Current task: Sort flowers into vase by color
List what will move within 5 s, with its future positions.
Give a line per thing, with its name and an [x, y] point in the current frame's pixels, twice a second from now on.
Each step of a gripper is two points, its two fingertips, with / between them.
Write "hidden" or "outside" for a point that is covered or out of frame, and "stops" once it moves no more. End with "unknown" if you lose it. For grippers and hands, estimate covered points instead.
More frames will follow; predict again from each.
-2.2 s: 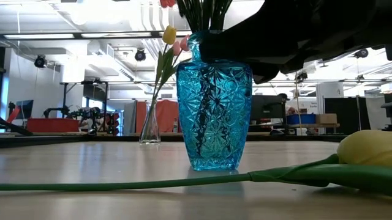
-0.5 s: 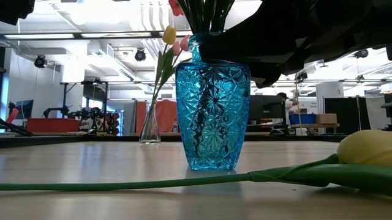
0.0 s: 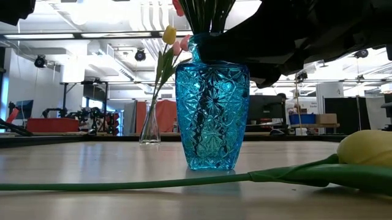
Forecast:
robot's left gripper: outside outside outside outside outside outside outside outside outside [142, 0]/outside [116, 28]/outside
robot's right gripper: [206, 52]/[207, 63] [206, 53]/[207, 64] [206, 54]/[207, 64] [206, 54]/[207, 65] [207, 54]/[207, 65] [207, 54]/[207, 65] [208, 53]/[209, 64] [208, 51]/[209, 66] [210, 43]/[210, 62] [225, 33]/[221, 55] [252, 9]/[240, 39]

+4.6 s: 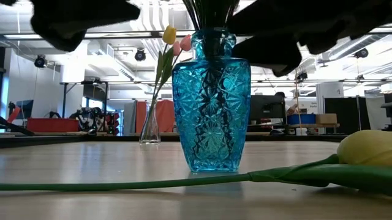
robot's left gripper: [135, 11]/outside [114, 48]/[78, 3] [145, 128]/[112, 137] [138, 177]/[132, 190] [118, 191]/[118, 192] outside outside outside outside outside outside
robot's right gripper: [231, 29]/[225, 53] [262, 8]/[247, 39] outside/[313, 34] outside/[335, 25] outside/[341, 22] outside outside outside outside outside outside

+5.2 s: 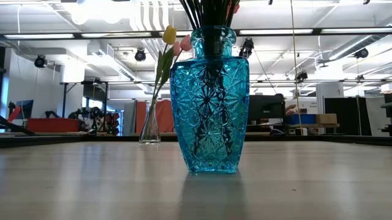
yellow tulip: hidden hidden hidden [174, 7] [170, 14] [173, 15] [188, 21] [185, 19] [182, 16] [180, 15] [178, 14]

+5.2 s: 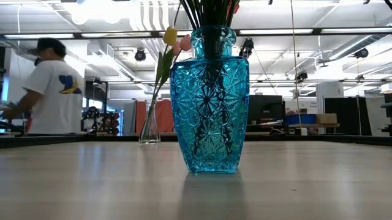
yellow tulip: [178, 13] [154, 11] [143, 26] [147, 34] [150, 39] [152, 44] [154, 53] [160, 64] [168, 76] stops
robot's left gripper: outside outside [145, 5]/[145, 5] [154, 38]/[154, 38] [158, 48]/[158, 48] [158, 52]/[158, 52] [160, 60]/[160, 60] [159, 62]/[160, 61] [157, 65]/[161, 62] [156, 50]/[159, 47] [162, 60]/[160, 55]

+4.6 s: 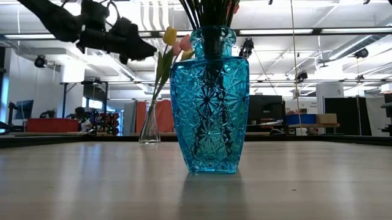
yellow tulip: [169, 78] [169, 78] [169, 78] [169, 78] [169, 78] [169, 78] [166, 76] [160, 73] [155, 72] [153, 71] [152, 73]
robot's left gripper: [154, 53]/[156, 50] [166, 63]/[162, 57] [170, 67]/[165, 59] [177, 70]/[172, 62] [181, 69]/[176, 61] [180, 67]/[178, 64] [178, 63]/[177, 62] [170, 57]/[170, 57] [159, 53]/[159, 53] [158, 60]/[158, 60] [156, 65]/[156, 64]

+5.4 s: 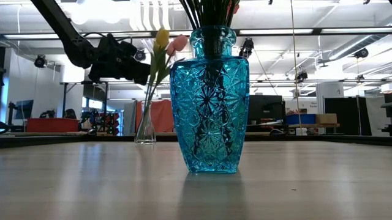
robot's left gripper: [155, 68]/[155, 67] [157, 69]/[155, 67] [157, 58]/[153, 50] [142, 13]/[137, 4] outside outside outside [93, 18]/[93, 18] [109, 39]/[109, 39] [113, 47]/[113, 47] [116, 58]/[116, 58]
robot's right gripper: outside outside outside outside outside outside outside outside outside outside [349, 14]/[322, 22]

